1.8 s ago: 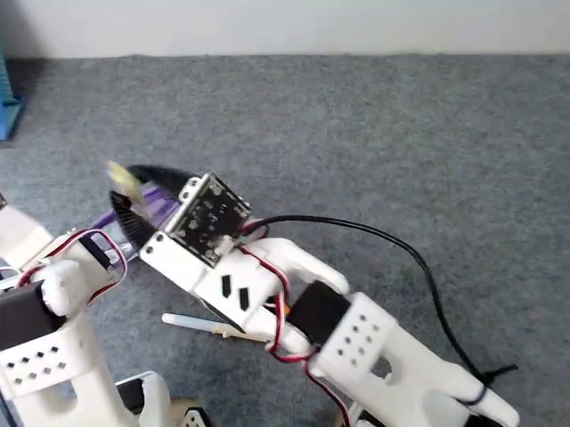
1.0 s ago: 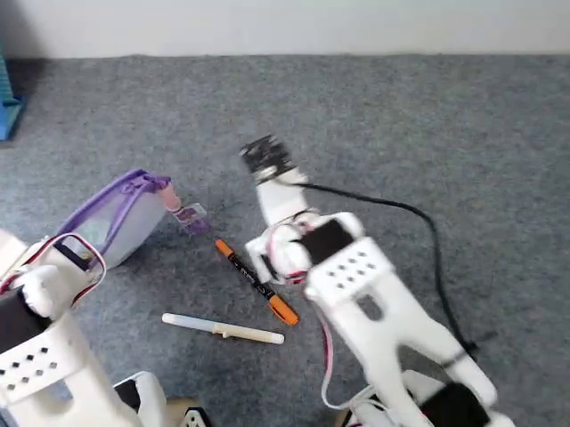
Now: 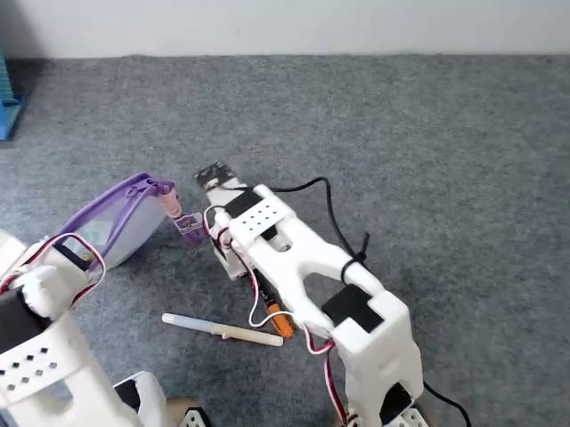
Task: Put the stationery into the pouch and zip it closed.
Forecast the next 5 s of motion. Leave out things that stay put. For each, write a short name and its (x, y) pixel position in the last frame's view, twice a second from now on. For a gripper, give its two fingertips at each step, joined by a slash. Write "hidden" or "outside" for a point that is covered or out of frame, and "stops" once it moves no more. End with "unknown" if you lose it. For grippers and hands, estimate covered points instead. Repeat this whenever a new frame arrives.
orange and black marker: (260, 291) (190, 246) (121, 200) (51, 155) (78, 176) (81, 183) (98, 208) (130, 218) (99, 242) (93, 246) (93, 246)
cream pen with pale blue cap: (223, 329) (223, 329) (223, 329) (223, 329) (223, 329) (223, 329) (223, 329) (223, 329) (223, 329) (228, 324) (234, 317)
right gripper: (239, 270)/(249, 262) (169, 232)/(181, 220) (99, 193)/(112, 178) (29, 155)/(43, 136) (53, 171)/(69, 151) (57, 180)/(72, 160) (79, 205)/(92, 184) (138, 224)/(160, 190) (230, 319)/(255, 295) (250, 337)/(268, 320) (251, 336)/(262, 325)

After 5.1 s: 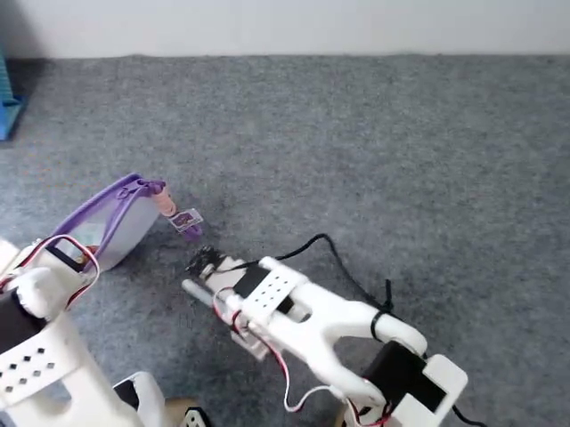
cream pen with pale blue cap: (235, 316) (285, 297) (302, 294) (304, 298) (304, 298) (301, 297) (293, 292) (170, 228) (83, 196) (74, 195) (90, 197)
right gripper: (251, 335)/(261, 326) (300, 323)/(312, 314) (318, 314)/(338, 302) (293, 290)/(317, 276) (269, 274)/(290, 260) (266, 269)/(282, 257) (259, 261)/(271, 251) (123, 208)/(141, 189) (24, 179)/(38, 154) (19, 176)/(33, 146) (52, 176)/(71, 141)

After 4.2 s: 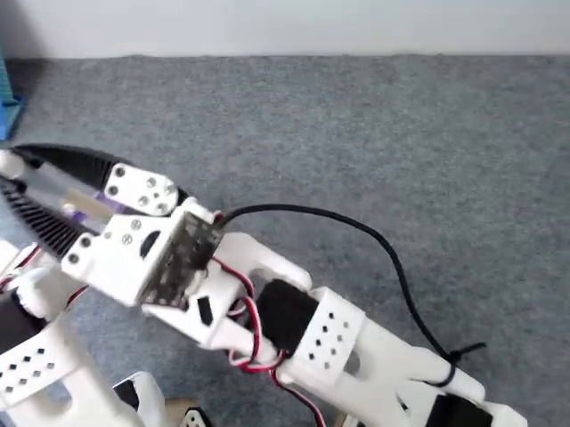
cream pen with pale blue cap: (64, 193) (80, 196) (96, 198) (110, 202) (109, 215) hidden hidden hidden hidden hidden hidden
right gripper: (0, 176)/(11, 149) (32, 176)/(48, 144) (65, 175)/(86, 140) (105, 175)/(135, 130) (126, 184)/(151, 156) (155, 212)/(169, 202) (166, 217)/(185, 207) (152, 209)/(178, 196) (147, 210)/(174, 195) (149, 213)/(171, 200) (151, 216)/(167, 205)

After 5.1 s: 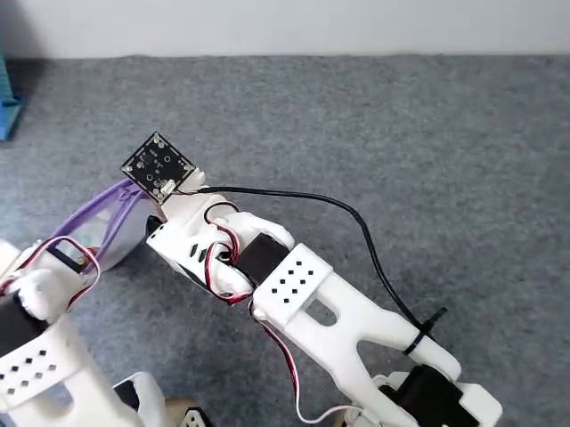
purple-trimmed mesh pouch: (105, 225) (107, 225) (108, 225) (145, 212) (270, 201) (305, 215) (304, 211) (310, 200) (307, 186) (298, 179) (289, 188)
yellow pen: hidden hidden hidden hidden (272, 210) (300, 219) (298, 219) hidden hidden hidden hidden
orange and black marker: (93, 246) (94, 246) (96, 245) (138, 220) hidden hidden hidden hidden hidden hidden hidden
cream pen with pale blue cap: hidden hidden hidden hidden (275, 194) (303, 205) (301, 204) (300, 201) (297, 196) hidden hidden
left gripper: (76, 265)/(83, 267) (78, 262)/(85, 264) (79, 259)/(87, 262) (121, 190)/(128, 201) (285, 145)/(290, 149) (217, 173)/(294, 189) (216, 244)/(294, 289) (249, 212)/(308, 265) (283, 202)/(309, 244) (281, 198)/(294, 202) (266, 213)/(282, 218)
right gripper: (151, 216)/(167, 206) (154, 219)/(168, 208) (156, 221)/(170, 211) (196, 246)/(214, 234) (268, 273)/(296, 259) (298, 255)/(324, 246) (301, 254)/(326, 245) (310, 250)/(333, 241) (312, 245)/(335, 235) (321, 215)/(343, 207) (338, 148)/(354, 141)

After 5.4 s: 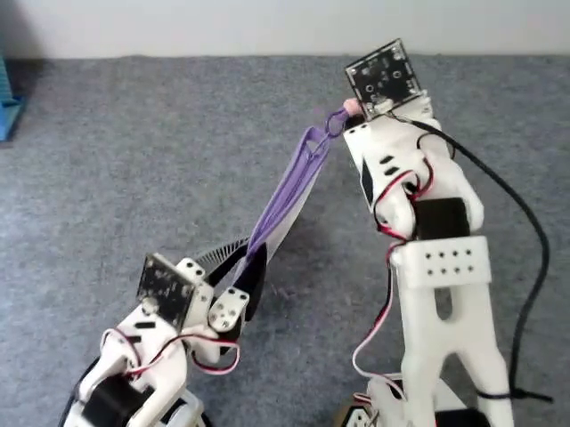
purple-trimmed mesh pouch: (279, 205) (308, 198) (336, 191) (365, 184) (368, 196) (371, 207) (374, 216) stops
yellow pen: hidden hidden hidden (351, 197) (358, 213) (365, 230) (370, 244) stops
orange and black marker: hidden hidden hidden (338, 178) (345, 189) (352, 201) (357, 210) stops
cream pen with pale blue cap: hidden hidden hidden (343, 194) (350, 209) (358, 224) (363, 237) stops
left gripper: (250, 238)/(265, 243) (219, 233)/(248, 237) (187, 227)/(230, 230) (155, 222)/(212, 224) (158, 239)/(197, 241) (161, 256)/(183, 258) (164, 271)/(171, 273) stops
right gripper: (351, 119)/(365, 112) (370, 147)/(385, 141) (390, 175)/(406, 170) (410, 203)/(426, 198) (404, 229)/(421, 227) (398, 254)/(416, 255) (393, 279)/(411, 281) (391, 297)/(407, 297) (390, 315)/(403, 314) stops

